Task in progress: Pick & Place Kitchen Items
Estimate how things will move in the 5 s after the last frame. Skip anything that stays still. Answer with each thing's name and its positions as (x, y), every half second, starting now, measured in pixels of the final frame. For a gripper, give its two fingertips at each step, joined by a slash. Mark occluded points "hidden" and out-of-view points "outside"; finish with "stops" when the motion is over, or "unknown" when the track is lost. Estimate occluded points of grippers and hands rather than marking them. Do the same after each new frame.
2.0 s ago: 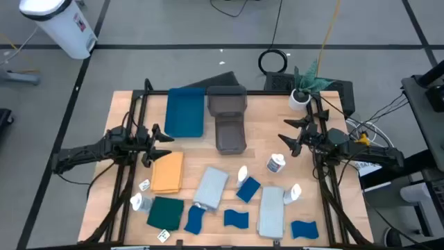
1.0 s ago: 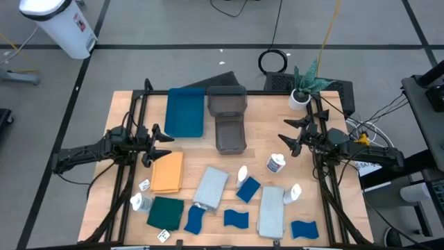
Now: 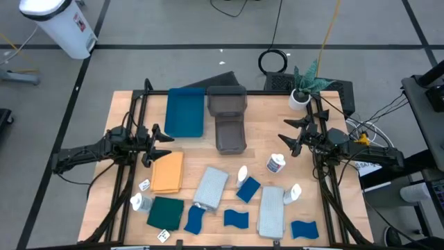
robot's left gripper: (174, 140)/(172, 152) (174, 140)/(172, 152) (174, 140)/(172, 152) (174, 140)/(172, 152) (174, 140)/(172, 152) (174, 140)/(172, 152) (174, 140)/(172, 152) (174, 140)/(172, 152) (174, 140)/(172, 152) (175, 142)/(171, 150) (170, 150)/(172, 156)

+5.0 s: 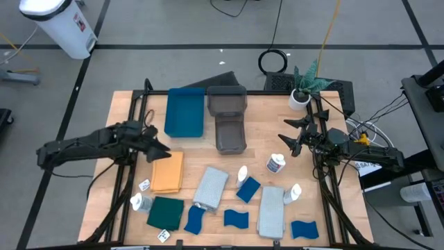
orange folded cloth: (167, 172) (167, 172) (169, 181) (169, 181) (170, 179) (171, 176) (179, 159) (182, 144) (183, 133) (183, 125) (183, 121)
robot's left gripper: (170, 150)/(172, 156) (164, 147)/(170, 154) (172, 160)/(175, 168) (172, 158)/(175, 167) (173, 160)/(174, 166) (176, 160)/(176, 160) (183, 141)/(184, 141) (185, 129)/(185, 130) (184, 120)/(184, 121) (180, 110)/(181, 111) (178, 106)/(179, 107)

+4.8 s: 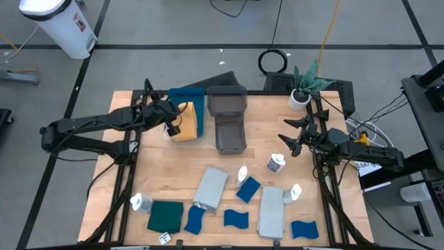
orange folded cloth: (183, 122) (183, 119) (187, 107) (189, 110) (188, 120) (185, 133) (183, 127) (182, 121) (183, 120) (184, 118) (186, 115)
robot's left gripper: (179, 107)/(179, 107) (180, 103)/(181, 104) (181, 96)/(182, 97) (182, 100)/(183, 101) (184, 115)/(184, 116) (181, 120)/(181, 120) (183, 110)/(183, 110) (182, 104)/(182, 105) (184, 103)/(184, 104) (185, 104)/(185, 104) (188, 102)/(188, 104)

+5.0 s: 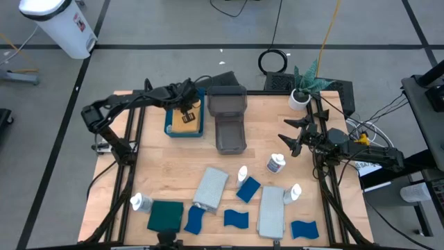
robot's left gripper: (188, 103)/(188, 104) (185, 101)/(186, 102) (177, 88)/(183, 98) (177, 93)/(184, 105) (175, 110)/(180, 122) (181, 138)/(181, 149) (186, 159)/(181, 171) (161, 165)/(163, 176) (135, 190)/(145, 198) (123, 196)/(137, 201) (125, 198)/(138, 202)

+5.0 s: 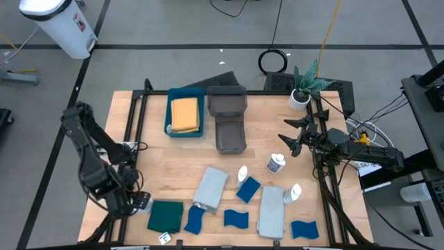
white plastic bottle: (142, 203) (142, 203) hidden (173, 165) (187, 157) (195, 153) (195, 153) (194, 153) (194, 153) (194, 153) (198, 151)
robot's left gripper: (125, 198)/(138, 202) (132, 197)/(139, 200) (136, 189)/(142, 191) (161, 161)/(166, 164) (173, 149)/(176, 154) (191, 150)/(192, 155) (192, 135)/(197, 151) (178, 136)/(186, 151) (184, 152)/(189, 166) (191, 148)/(196, 162) (194, 146)/(199, 156)

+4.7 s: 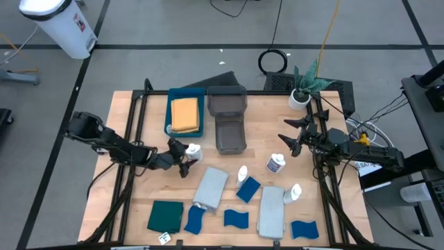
white plastic bottle: (194, 153) (201, 149) (208, 144) (214, 139) (216, 134) (217, 130) (218, 128) (220, 123) (224, 96) (218, 89) (216, 90)
robot's left gripper: (193, 147)/(198, 160) (195, 145)/(198, 151) (200, 146)/(201, 150) (213, 140)/(214, 144) (215, 130)/(216, 134) (215, 130)/(216, 134) (215, 129)/(216, 134) (211, 126)/(215, 135) (203, 125)/(208, 136) stops
robot's right gripper: (278, 135)/(283, 122) (283, 130)/(287, 118) (284, 129)/(288, 117) (282, 125)/(286, 112) (247, 124)/(250, 108) (220, 128)/(221, 113) (217, 122)/(218, 115) (220, 115)/(221, 111) (226, 83)/(227, 79) (216, 76)/(218, 74) (214, 79)/(216, 77)

